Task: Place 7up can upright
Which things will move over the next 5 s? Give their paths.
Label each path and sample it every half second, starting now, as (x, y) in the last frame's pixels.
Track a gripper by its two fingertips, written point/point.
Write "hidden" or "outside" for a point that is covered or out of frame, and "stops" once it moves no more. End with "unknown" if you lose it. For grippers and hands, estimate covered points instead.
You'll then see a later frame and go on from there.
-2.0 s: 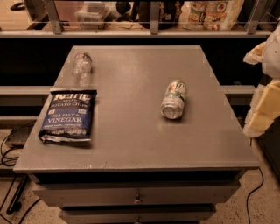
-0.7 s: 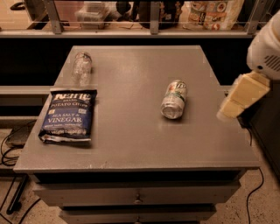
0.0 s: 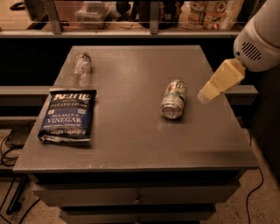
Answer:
robot gripper: (201, 99)/(246, 62) (199, 97)/(243, 61) (199, 98)/(242, 62) (188, 94)/(235, 65) (172, 86)/(224, 70) (165, 83)/(215, 74) (164, 83)/(215, 75) (160, 83)/(208, 84) (154, 84)/(201, 93) (159, 90)/(196, 94) (162, 94)/(185, 95)

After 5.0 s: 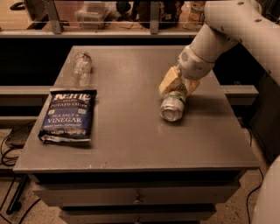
7up can: (174, 101) (175, 96) (179, 89) (176, 86) (171, 84) (165, 84) (158, 84) (150, 85) (143, 83) (138, 82) (135, 81)
robot gripper: (162, 94)/(185, 95) (161, 88)/(185, 88) (164, 80)/(191, 75) (159, 75)/(182, 68) (153, 75)/(171, 65) (147, 78)/(157, 63) (140, 80)/(144, 62) (132, 86)/(130, 65) (127, 87)/(123, 65) (124, 86)/(117, 62) (122, 85)/(115, 61)

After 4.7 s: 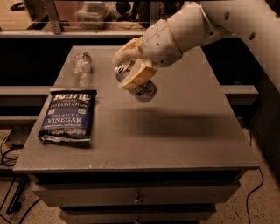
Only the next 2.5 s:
robot gripper: (122, 86)/(115, 62) (122, 85)/(115, 60) (122, 85)/(115, 59) (123, 84)/(119, 58) (125, 86)/(122, 60) (127, 88)/(125, 63)

